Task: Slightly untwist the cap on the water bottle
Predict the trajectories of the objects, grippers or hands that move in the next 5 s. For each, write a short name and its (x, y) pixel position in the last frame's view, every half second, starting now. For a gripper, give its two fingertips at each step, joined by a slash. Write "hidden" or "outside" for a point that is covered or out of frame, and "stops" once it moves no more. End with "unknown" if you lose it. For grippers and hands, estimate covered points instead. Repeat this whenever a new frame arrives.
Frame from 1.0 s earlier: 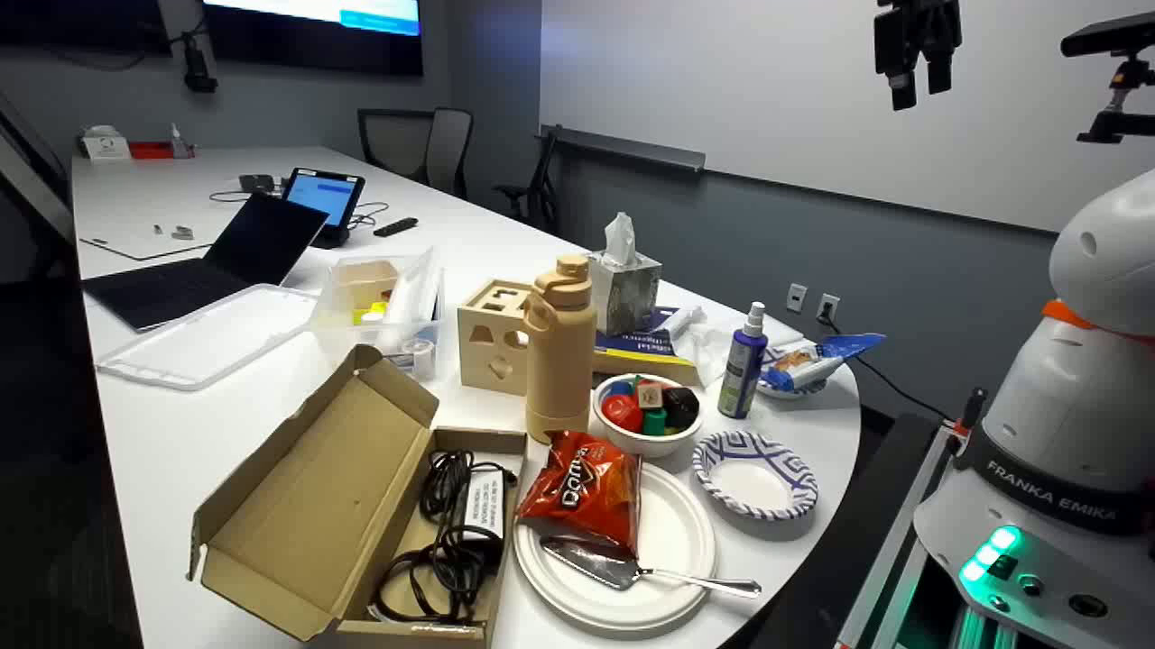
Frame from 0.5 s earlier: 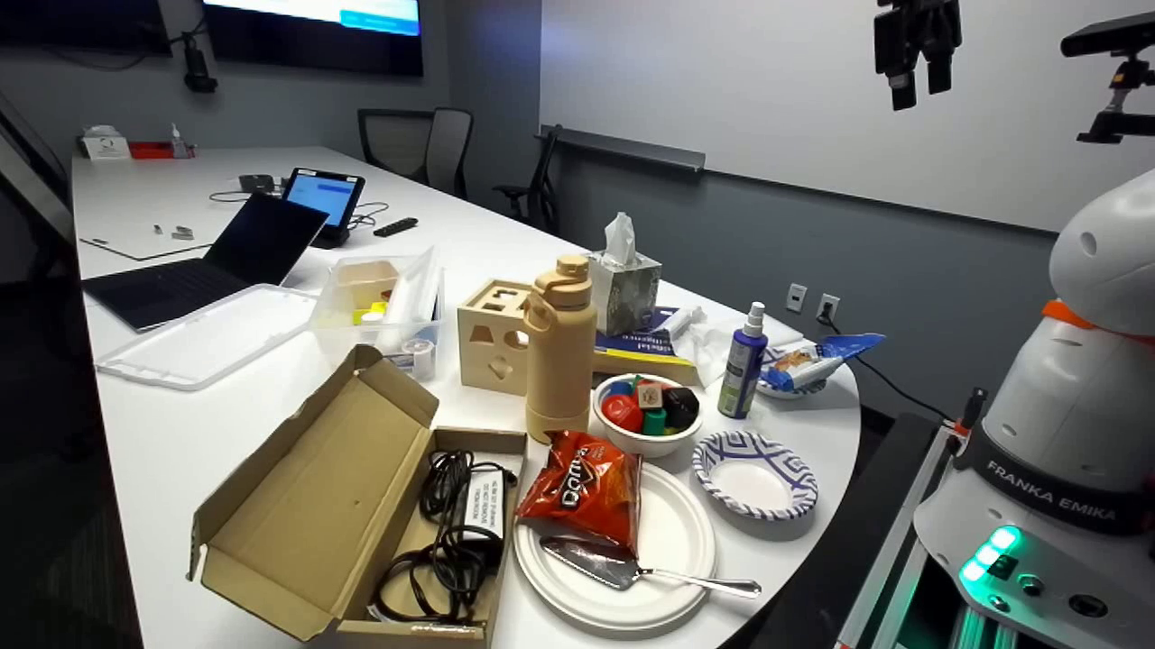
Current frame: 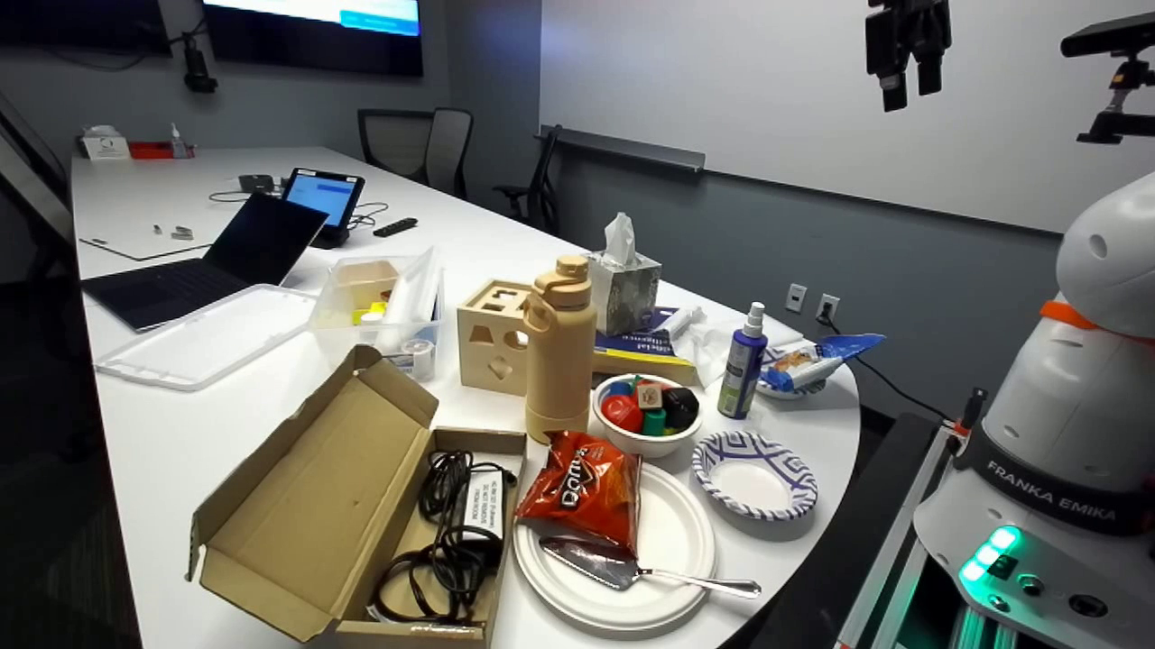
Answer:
gripper: (929, 92)/(898, 108) (837, 104)/(794, 119) (704, 134)/(649, 142) (645, 202)/(590, 211) (621, 236)/(568, 247) (605, 255)/(552, 265) (600, 256)/(548, 265) (599, 260)/(547, 270) (590, 262)/(551, 270) (584, 267)/(559, 272) (583, 266)/(560, 272)

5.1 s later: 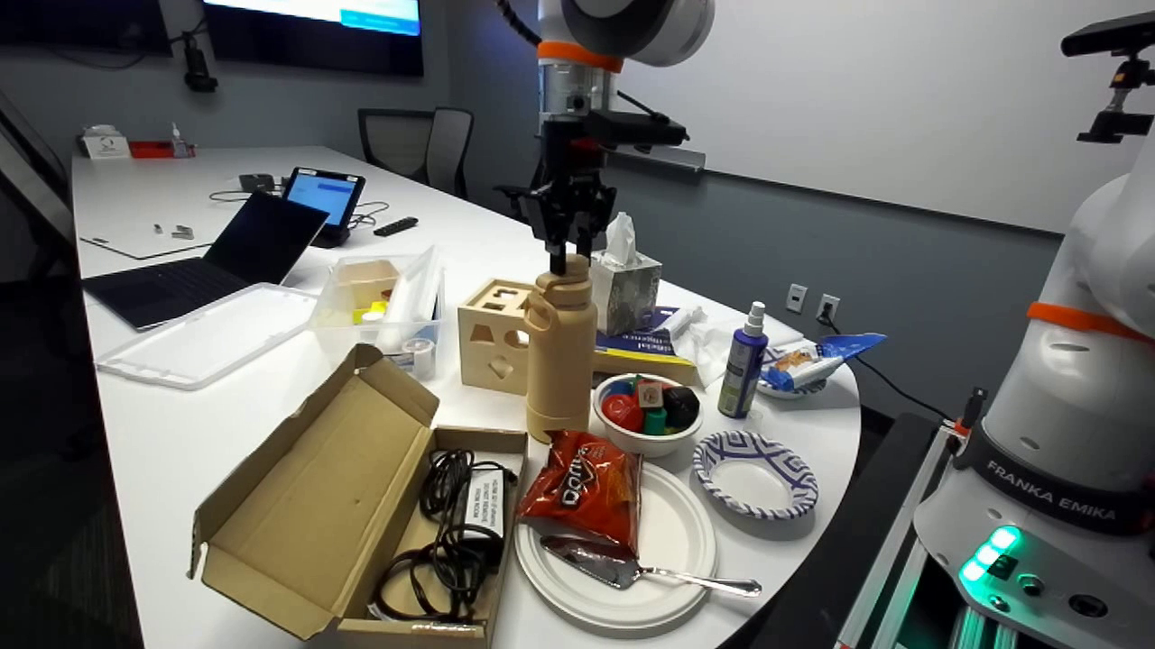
gripper: (582, 266)/(561, 273) (580, 266)/(563, 273) (577, 266)/(567, 274) (576, 266)/(574, 275) (574, 266)/(577, 275) (571, 266)/(580, 274) (567, 265)/(583, 273) (564, 266)/(586, 273) (563, 267)/(589, 271) (561, 268)/(597, 273) (553, 252)/(606, 258)

